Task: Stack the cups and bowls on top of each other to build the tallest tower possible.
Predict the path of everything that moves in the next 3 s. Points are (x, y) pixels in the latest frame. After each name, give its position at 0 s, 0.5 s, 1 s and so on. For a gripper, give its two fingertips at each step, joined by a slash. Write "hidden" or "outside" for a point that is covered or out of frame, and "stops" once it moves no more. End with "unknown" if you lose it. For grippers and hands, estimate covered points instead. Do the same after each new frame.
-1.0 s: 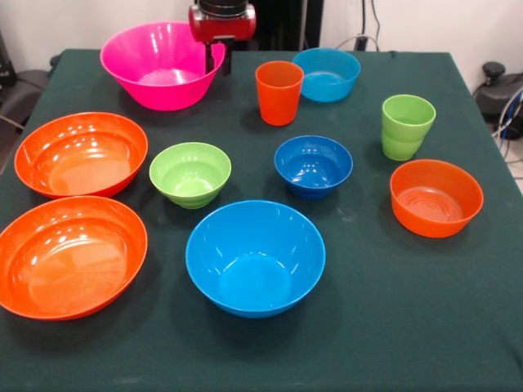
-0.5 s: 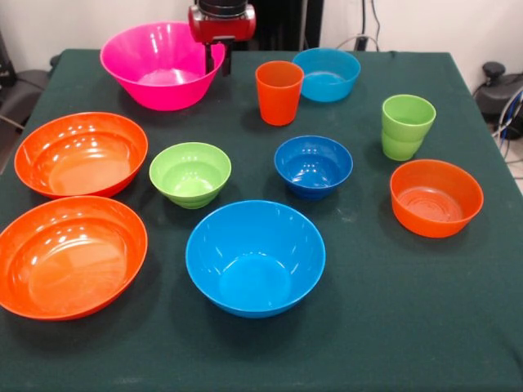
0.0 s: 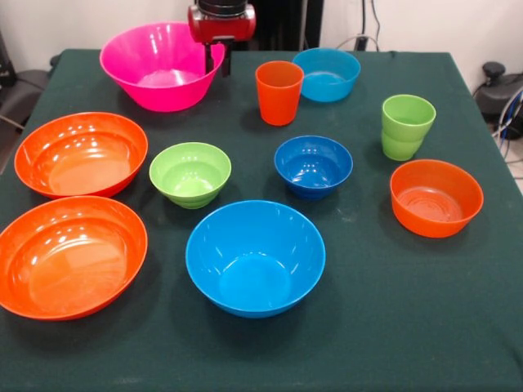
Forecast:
large pink bowl: (163, 66) (163, 76) (172, 82) (181, 84) (183, 86) (193, 61) (196, 53)
gripper: (224, 75)/(218, 76) (225, 76)/(223, 76) (233, 76)/(233, 76) (240, 76)/(240, 76) (240, 71)/(240, 71) (248, 44)/(248, 44) (275, 6)/(275, 6)

